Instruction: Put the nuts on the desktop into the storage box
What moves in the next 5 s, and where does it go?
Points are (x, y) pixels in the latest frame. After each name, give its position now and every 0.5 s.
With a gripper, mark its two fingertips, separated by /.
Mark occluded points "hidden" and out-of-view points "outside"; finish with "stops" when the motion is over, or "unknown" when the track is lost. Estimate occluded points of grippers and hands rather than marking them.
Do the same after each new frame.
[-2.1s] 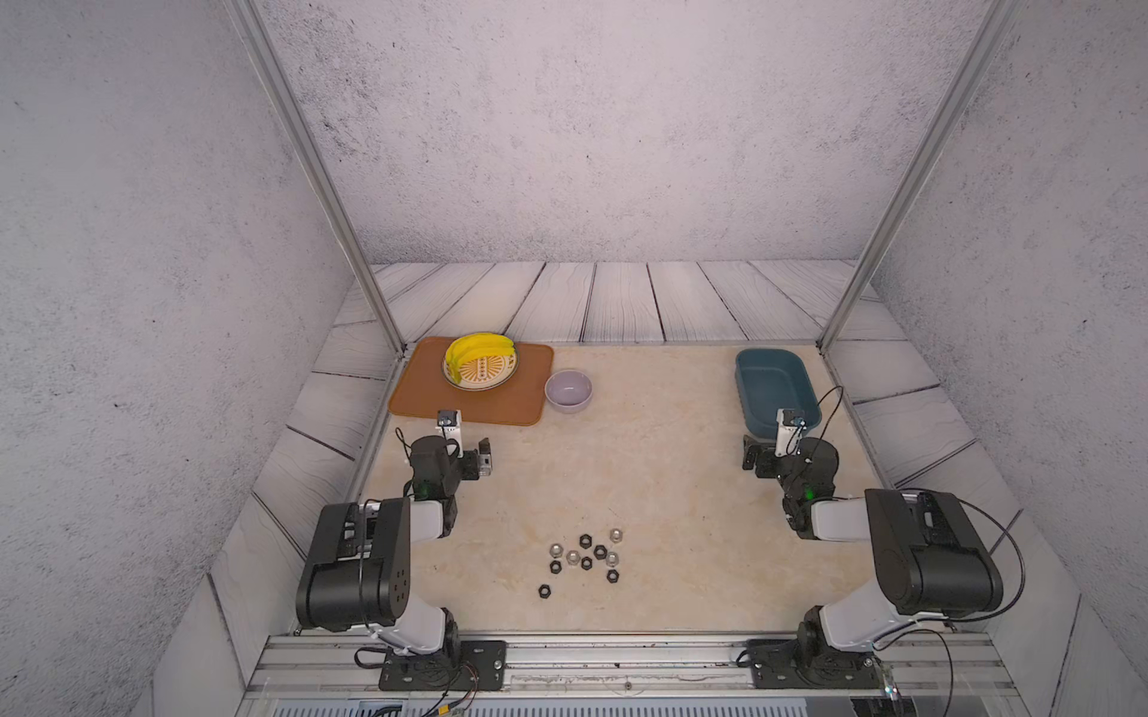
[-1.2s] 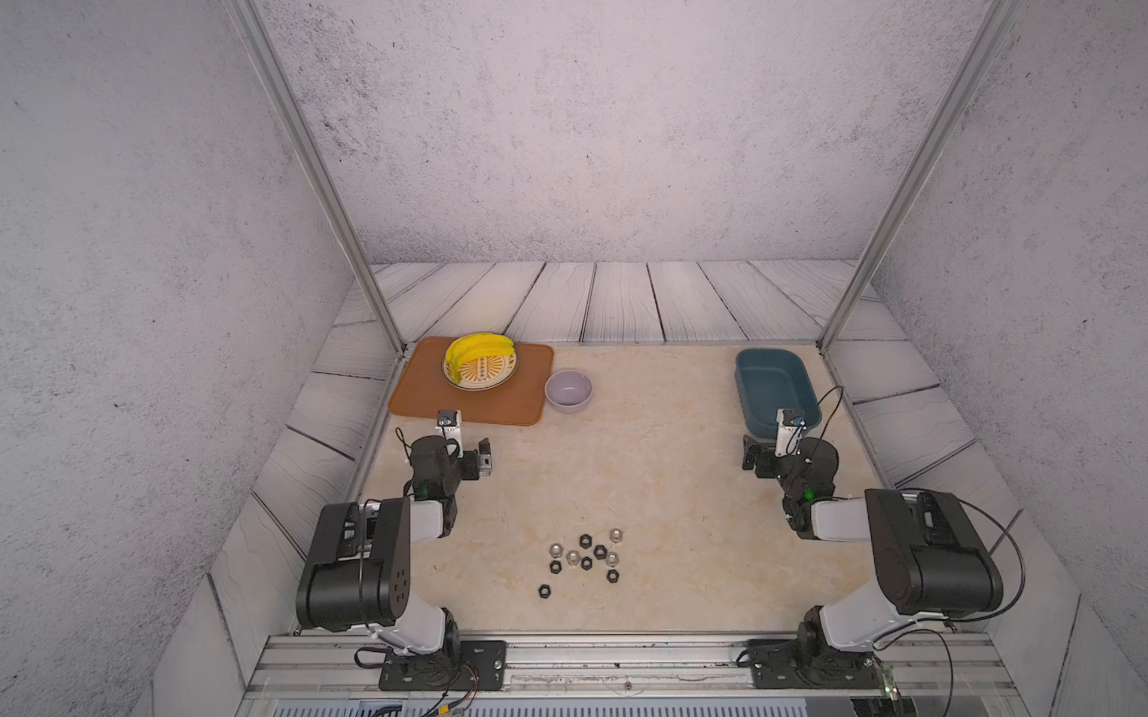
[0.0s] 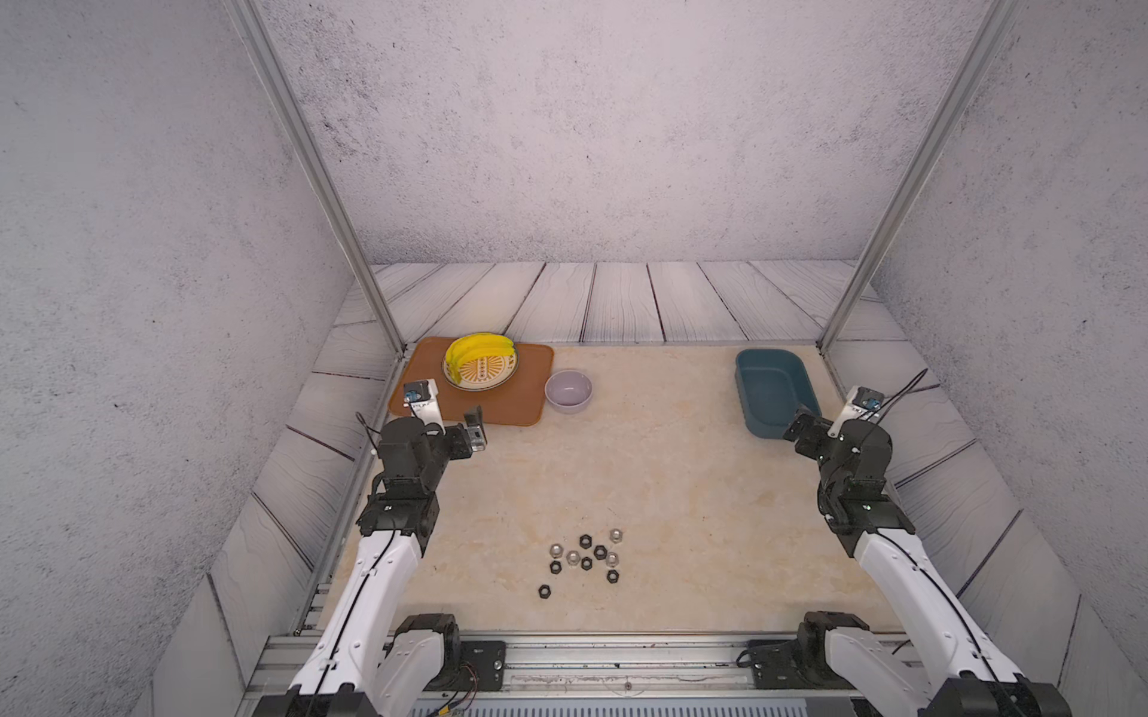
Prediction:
robot's left gripper: (430, 414)/(478, 407) (389, 452)/(435, 421) (435, 460)/(478, 436) (465, 462)/(509, 444) (491, 460)/(536, 450) (502, 465)/(547, 460) (508, 465)/(553, 462) stops
robot's right gripper: (802, 407)/(852, 427) (813, 426)/(856, 460) (753, 434)/(792, 457) (712, 434)/(754, 445) (708, 431)/(751, 440) (717, 403)/(762, 414) (727, 389)/(771, 402) (728, 393)/(768, 395) (736, 401)/(774, 400) (727, 408)/(757, 405) (730, 408)/(734, 407)

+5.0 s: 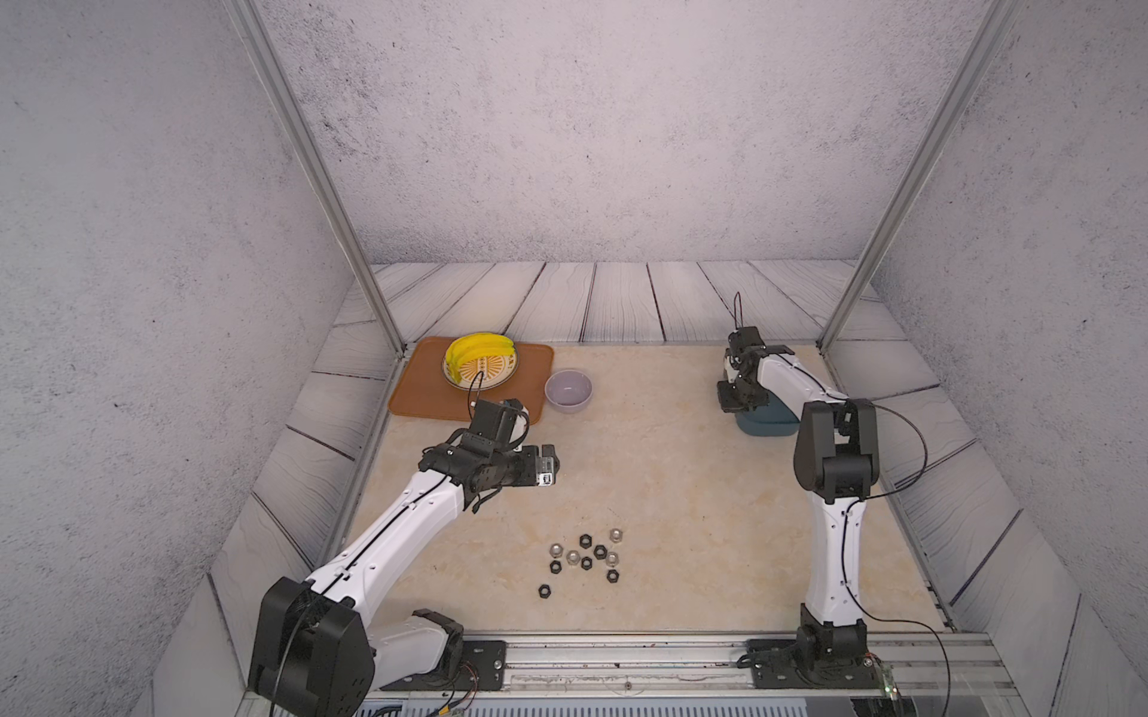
teal storage box: (766, 391) (744, 403) (687, 437) (656, 464) stops
robot's left gripper: (514, 468)/(558, 465) (511, 465)/(555, 460) (514, 461)/(558, 455) (514, 464)/(557, 457) (515, 488)/(559, 478) (513, 531)/(563, 531) (520, 569)/(568, 578) (526, 582)/(556, 589) (532, 587)/(553, 592) stops
robot's right gripper: (730, 408)/(734, 407) (713, 422)/(716, 422) (660, 472)/(663, 471) (639, 504)/(644, 500) (631, 517)/(644, 507) (642, 513)/(661, 498) (639, 577)/(670, 543) (650, 578)/(684, 546) (651, 571)/(686, 540) stops

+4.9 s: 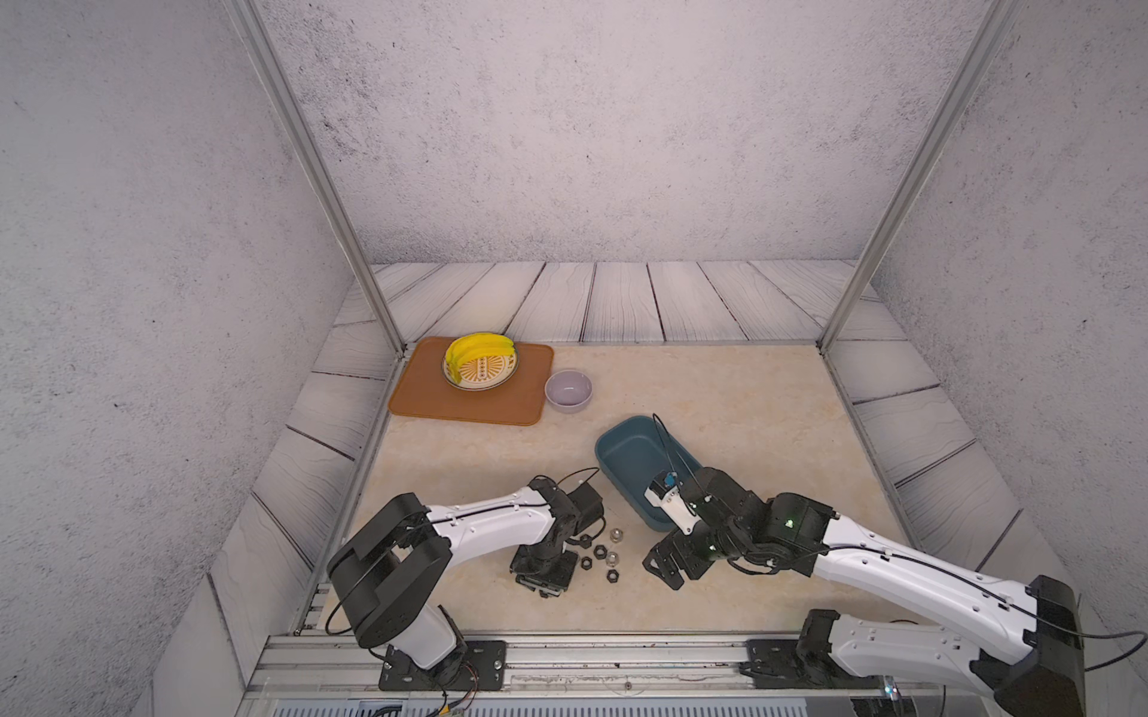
black nut: (543, 592) (543, 592) (543, 592) hidden hidden hidden hidden (634, 537) stops
robot's left gripper: (534, 589)/(551, 595) (538, 589)/(557, 595) (541, 589)/(554, 594) (563, 574)/(575, 577) (599, 545)/(609, 546) (624, 535)/(631, 535) (630, 533)/(636, 533) stops
robot's right gripper: (646, 566)/(680, 534) (646, 561)/(681, 529) (648, 559)/(683, 527) (654, 544)/(694, 515) (647, 581)/(656, 526) (632, 570)/(637, 513) (630, 558)/(635, 513) (630, 563)/(632, 530) (632, 554)/(634, 522) stops

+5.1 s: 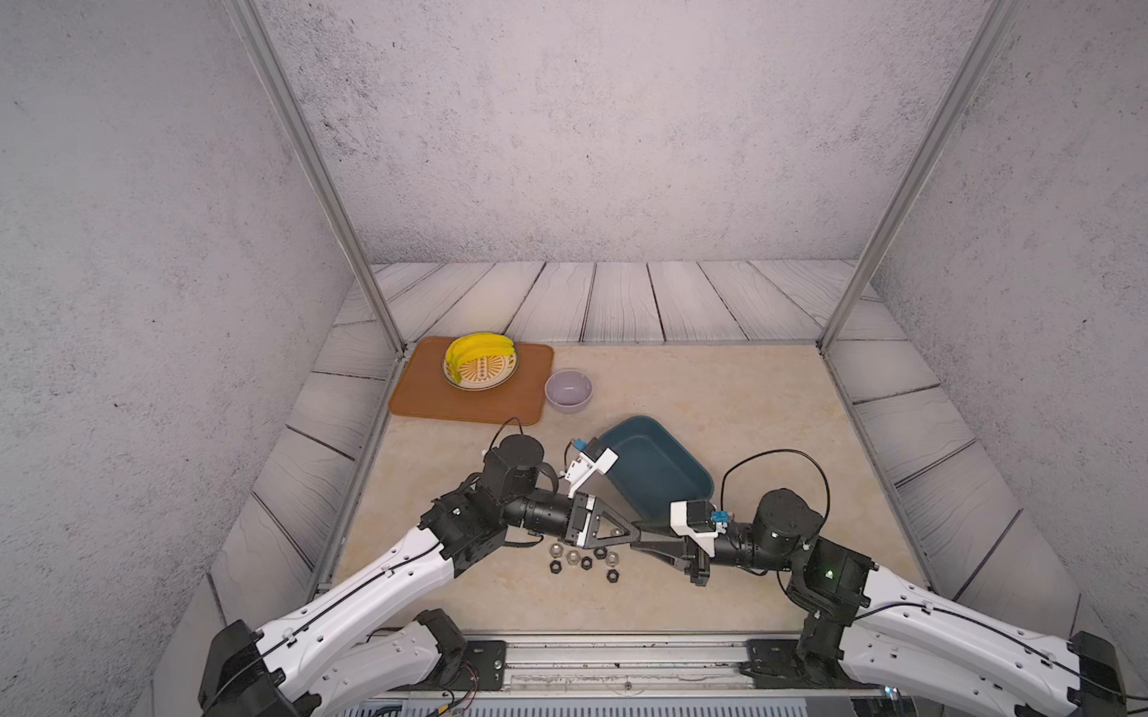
black nut: (635, 534) (635, 521) hidden hidden hidden hidden hidden (683, 486) (683, 486) hidden hidden
robot's left gripper: (635, 535)/(639, 534) (620, 529)/(640, 529) (567, 526)/(605, 521) (548, 538)/(590, 537) (537, 543)/(582, 543) (527, 548)/(574, 547) (530, 547)/(576, 548) (540, 545)/(584, 546) (537, 556)/(578, 562) (542, 562)/(576, 573) (546, 568)/(572, 578)
robot's right gripper: (631, 545)/(632, 529) (633, 520)/(638, 507) (654, 490)/(663, 483) (675, 475)/(685, 471) (683, 480)/(692, 476) (682, 489)/(692, 485) (671, 479)/(693, 471) (674, 465)/(705, 455) (669, 528)/(704, 509) (658, 567)/(682, 540) (654, 574)/(678, 544)

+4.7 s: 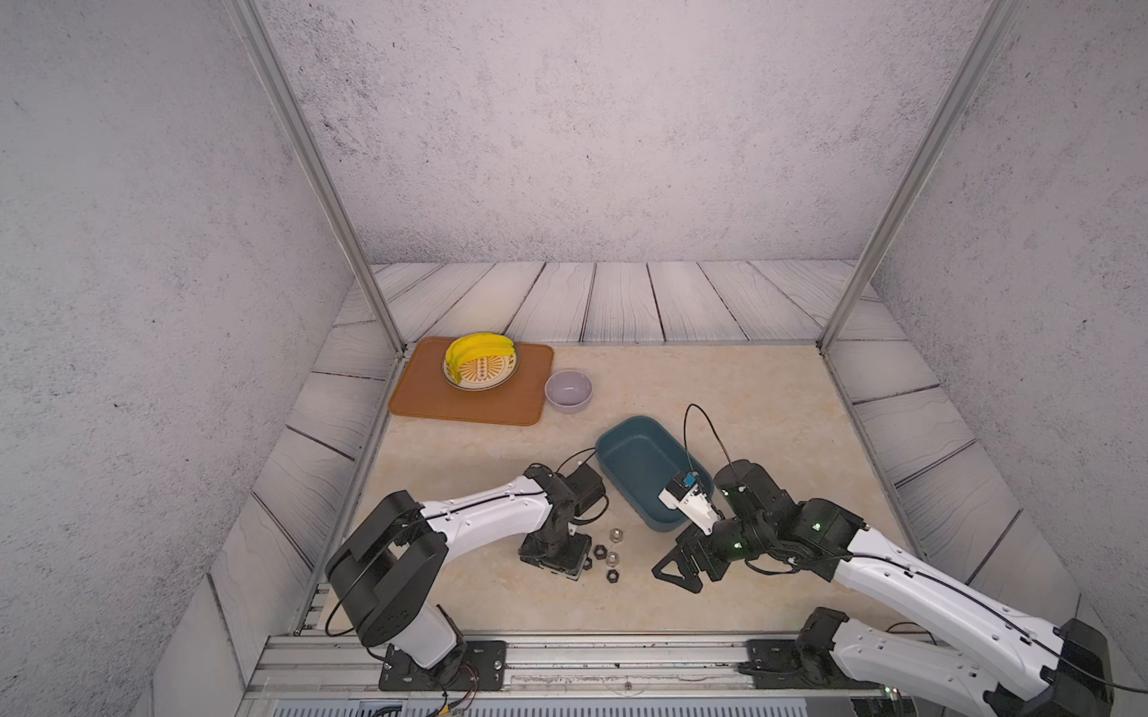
black nut: (554, 566) (554, 566) (554, 566) hidden hidden (640, 536) (648, 536) (649, 537) (649, 538) (642, 523) hidden
robot's left gripper: (544, 566)/(574, 577) (550, 567)/(571, 575) (555, 569)/(566, 573) (564, 557)/(575, 561) (593, 541)/(603, 544) (629, 536)/(636, 538) (646, 535)/(651, 536) (648, 535)/(653, 536) (647, 536)/(652, 536) (638, 535)/(654, 538) (586, 526)/(626, 533)
robot's right gripper: (655, 573)/(678, 544) (654, 573)/(679, 543) (654, 573)/(679, 543) (660, 553)/(691, 526) (661, 542)/(685, 500) (653, 569)/(659, 510) (648, 568)/(650, 514) (644, 549)/(645, 527) (645, 544)/(646, 530) (640, 529)/(643, 516) (647, 505)/(654, 497)

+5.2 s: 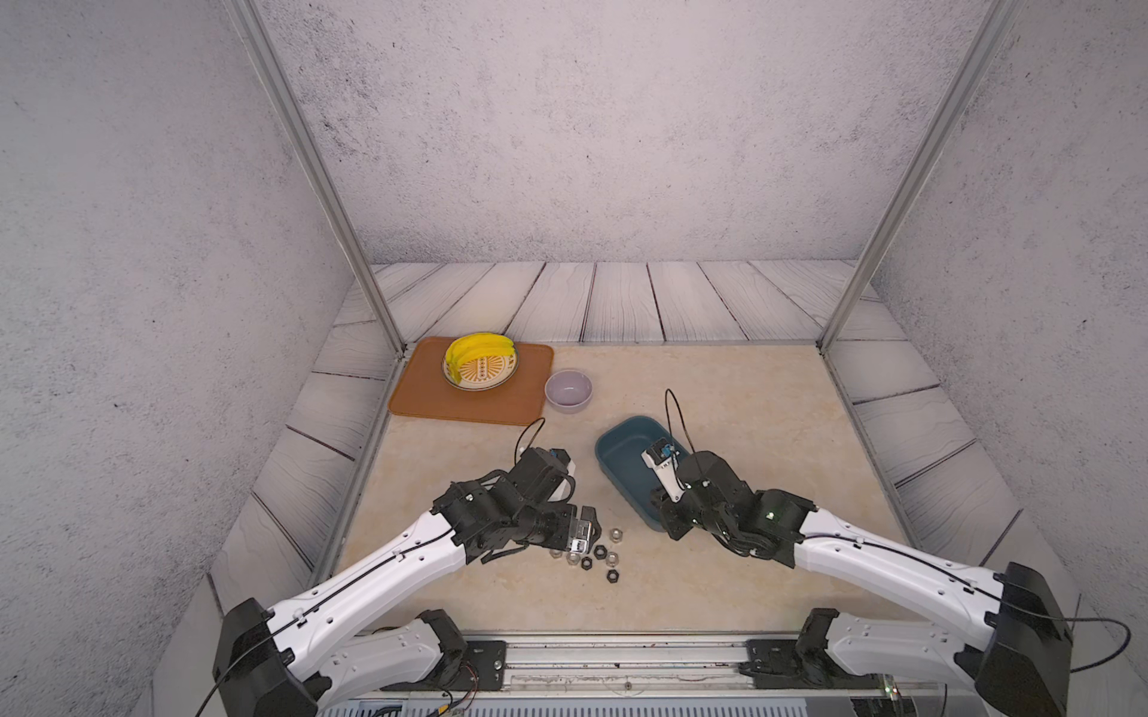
robot's left gripper: (552, 526)/(599, 533) (524, 528)/(573, 538) (521, 529)/(571, 539) (521, 530)/(571, 540) (521, 530)/(570, 540) (520, 531)/(569, 540) (531, 529)/(579, 540) (540, 537)/(579, 548) (546, 542)/(573, 548) (546, 547)/(567, 551) (548, 549)/(561, 551)
robot's right gripper: (651, 498)/(660, 491) (659, 477)/(668, 473) (669, 478)/(677, 475) (673, 483)/(682, 479) (667, 486)/(686, 476) (666, 466)/(691, 456) (671, 473)/(701, 456) (670, 509)/(705, 486) (667, 520)/(700, 495) stops

